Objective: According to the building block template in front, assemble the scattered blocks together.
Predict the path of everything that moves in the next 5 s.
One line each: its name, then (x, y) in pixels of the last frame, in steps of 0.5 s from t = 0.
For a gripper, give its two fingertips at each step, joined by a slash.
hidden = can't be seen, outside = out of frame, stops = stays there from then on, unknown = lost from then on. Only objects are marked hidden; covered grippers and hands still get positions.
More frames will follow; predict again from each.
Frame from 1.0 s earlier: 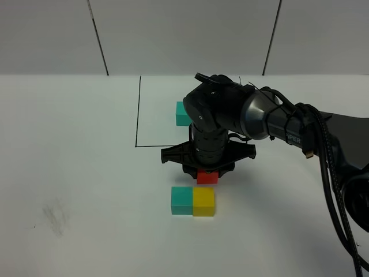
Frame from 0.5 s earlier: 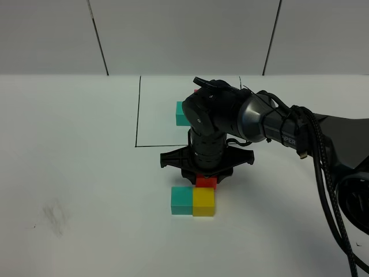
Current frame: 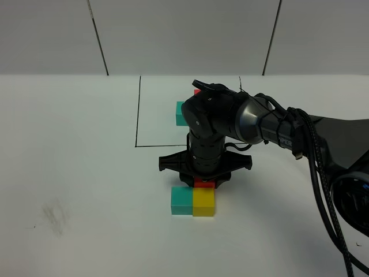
black gripper: (192, 187)/(216, 187) (192, 188)/(216, 189) (191, 190)/(215, 191) (191, 190)/(215, 191) (190, 190)/(215, 191) (190, 189)/(215, 190) (195, 162)/(233, 158) (201, 136)/(251, 126) (274, 88)/(330, 70) (366, 51)/(368, 33) outside

